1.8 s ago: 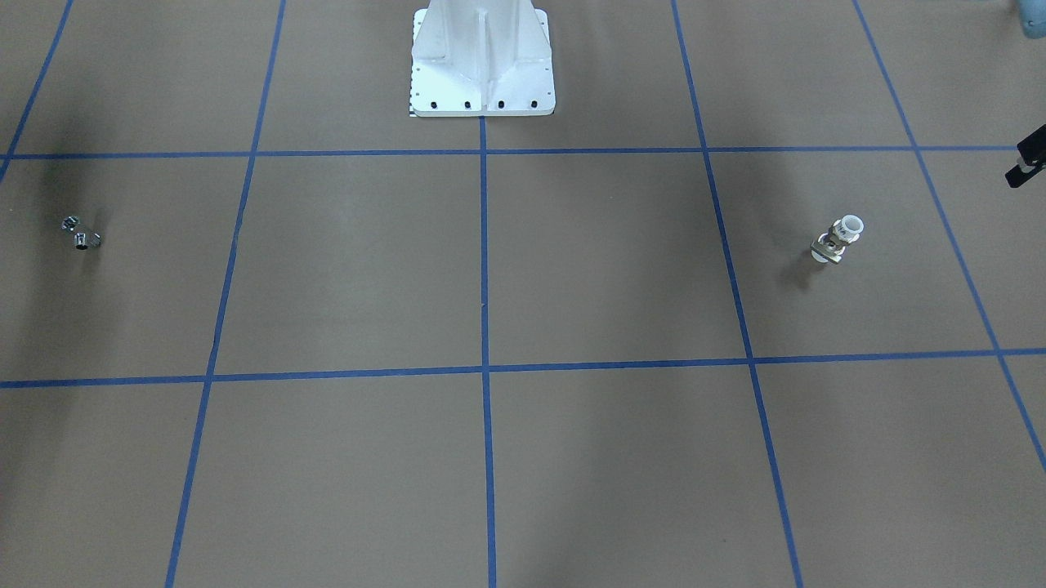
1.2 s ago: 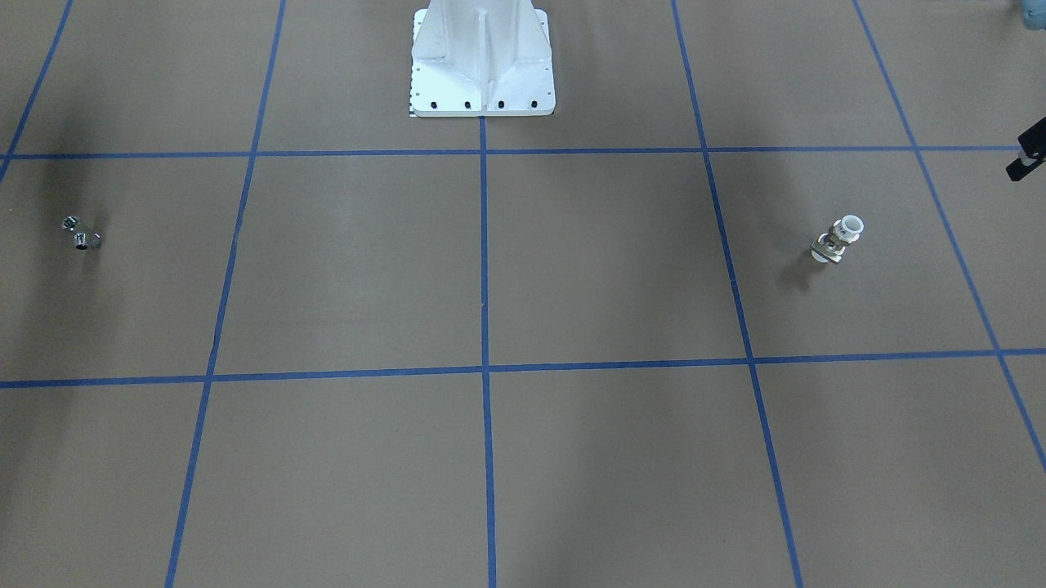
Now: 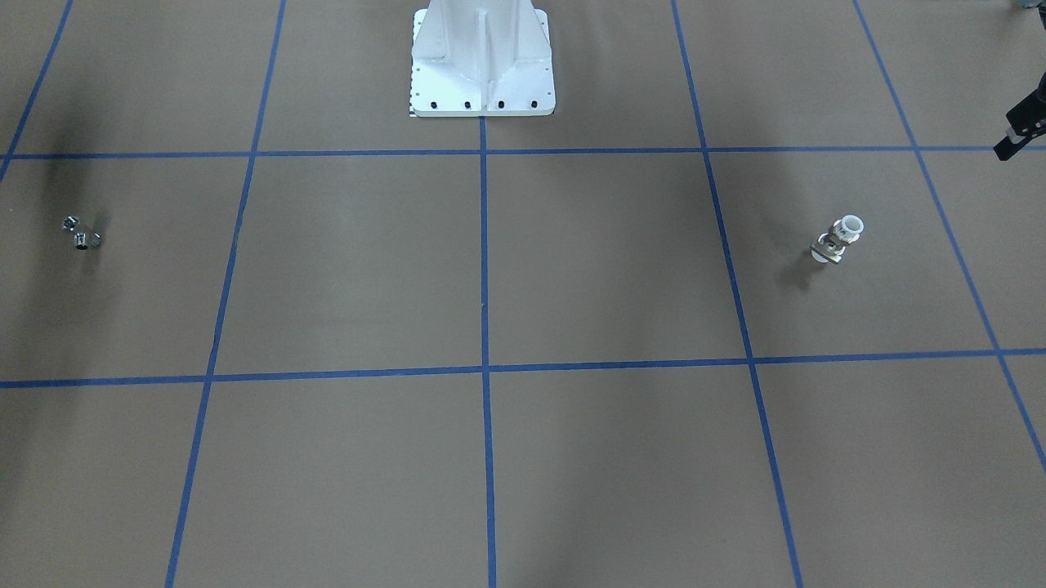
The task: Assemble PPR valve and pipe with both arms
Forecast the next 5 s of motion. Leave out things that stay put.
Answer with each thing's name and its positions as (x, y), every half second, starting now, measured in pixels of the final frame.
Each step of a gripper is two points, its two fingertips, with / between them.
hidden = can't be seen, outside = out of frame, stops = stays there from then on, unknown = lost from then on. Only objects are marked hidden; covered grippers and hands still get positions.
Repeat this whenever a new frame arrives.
white PPR valve: (837, 240) (837, 240) (837, 240) (837, 240) (837, 240) (837, 240) (837, 240) (825, 237) (767, 239) (649, 262) (530, 285)
robot's left gripper: outside/(1003, 158) (1002, 181)/(939, 177) (937, 204)/(876, 199) (907, 225)/(849, 220) (882, 233)/(827, 229) (877, 234)/(829, 231) (870, 234)/(833, 232) (856, 231)/(836, 230) (797, 221)/(774, 221) (647, 223)/(624, 227) (530, 273)/(506, 279)
robot's right gripper: outside outside outside (10, 215)/outside (24, 215)/outside (33, 217)/outside stops

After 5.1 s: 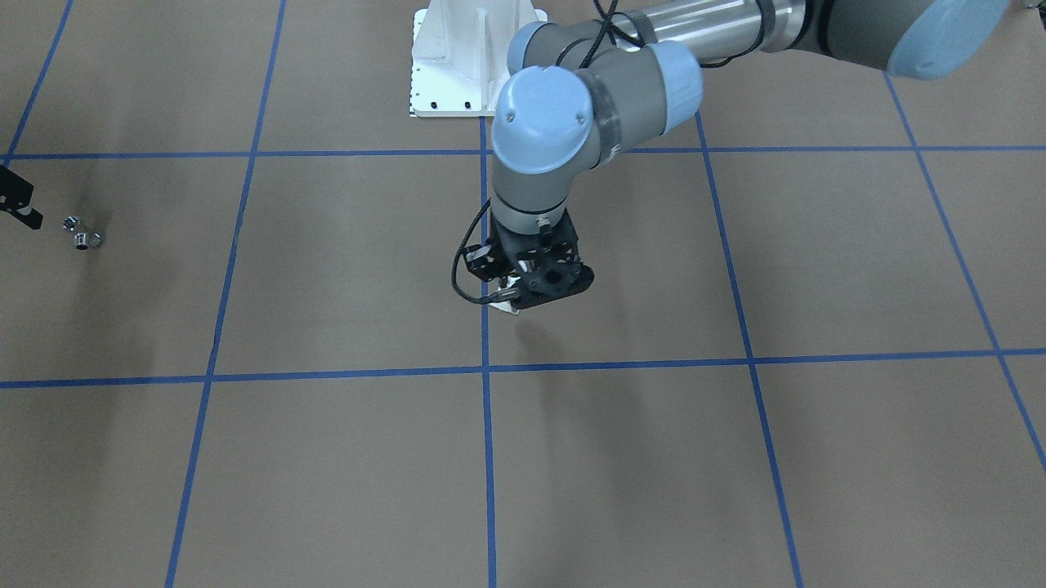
white PPR valve: (512, 289) (496, 303) (482, 315) stops
robot's left gripper: (516, 280)/(492, 287) (487, 295)/(463, 301) (496, 303)/(473, 308) (498, 303)/(475, 308) (499, 302)/(475, 307) (511, 288)/(450, 300) (526, 262)/(464, 273) (567, 257)/(507, 262) (712, 291)/(646, 289) (864, 275)/(796, 269) (890, 265)/(822, 262)
robot's right gripper: (32, 222)/outside (32, 222)/outside (33, 221)/outside (32, 220)/outside (33, 219)/outside (35, 217)/outside (39, 218)/outside (37, 219)/outside (38, 219)/outside (77, 221)/(10, 231) (92, 236)/(31, 250)

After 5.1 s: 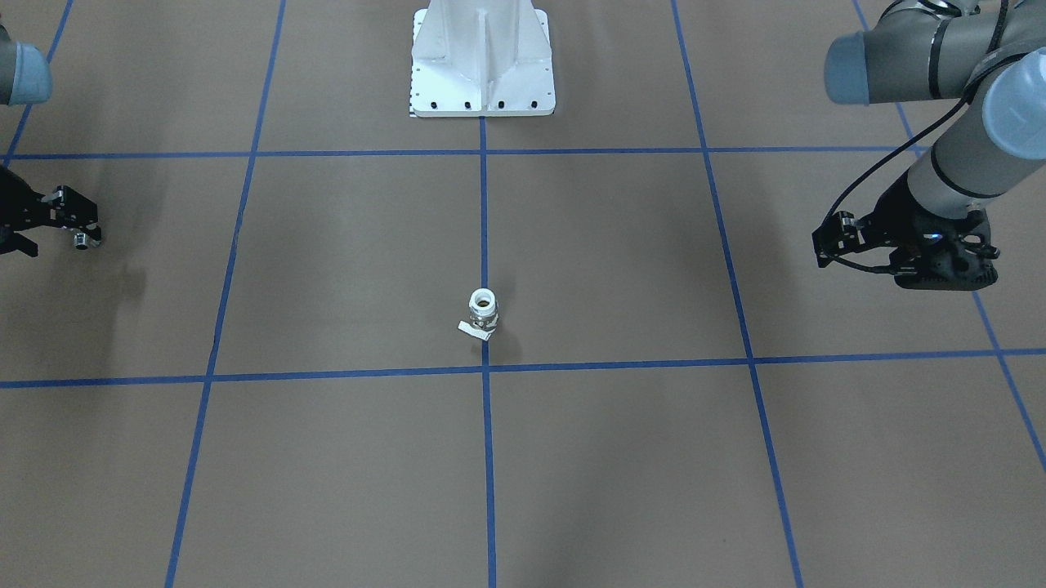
small chrome pipe fitting: (82, 234) (82, 234) (82, 234) (82, 234) (90, 241) (99, 248) (161, 260) (276, 277) (389, 293) (452, 299) (464, 296)
robot's right gripper: (94, 237)/(34, 251) (100, 227)/(42, 242) (91, 217)/(42, 228) (88, 219)/(52, 228) (82, 223)/(65, 227) (88, 222)/(71, 226) (144, 262)/(125, 265) (273, 271)/(253, 273) (409, 284)/(389, 284) (483, 285)/(463, 284) (491, 279)/(471, 279)

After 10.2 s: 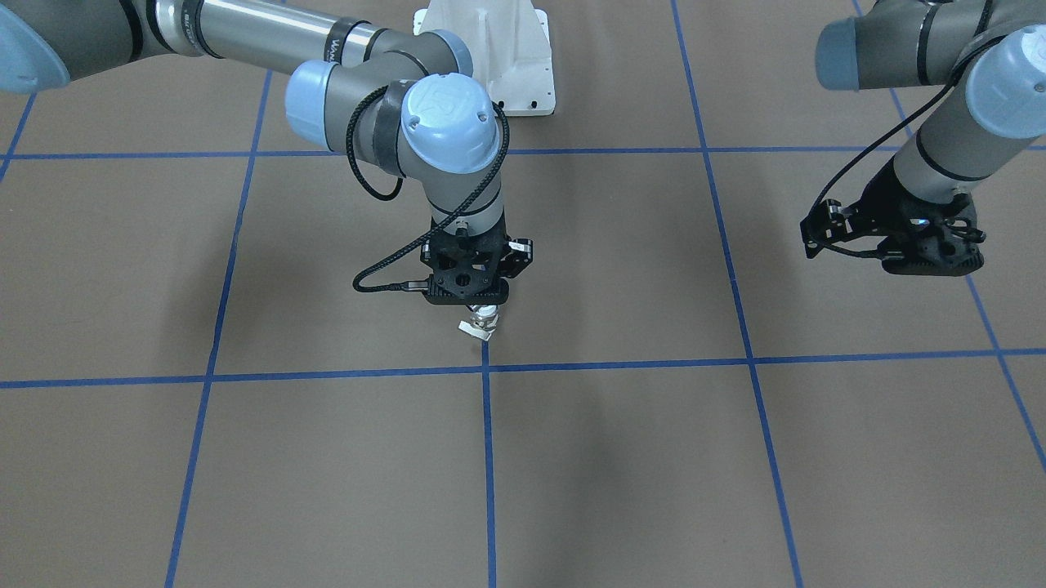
robot's left gripper: (877, 255)/(810, 252) (877, 255)/(810, 252) (877, 255)/(810, 252) (877, 254)/(810, 252) (878, 254)/(811, 251) (908, 236)/(841, 232) (1019, 215)/(947, 206) outside/(984, 191) stops
robot's right gripper: (495, 290)/(474, 290) (499, 289)/(470, 289) (500, 288)/(471, 288) (517, 281)/(454, 281) (424, 270)/(356, 272) (244, 293)/(170, 298) (37, 288)/outside outside outside stops

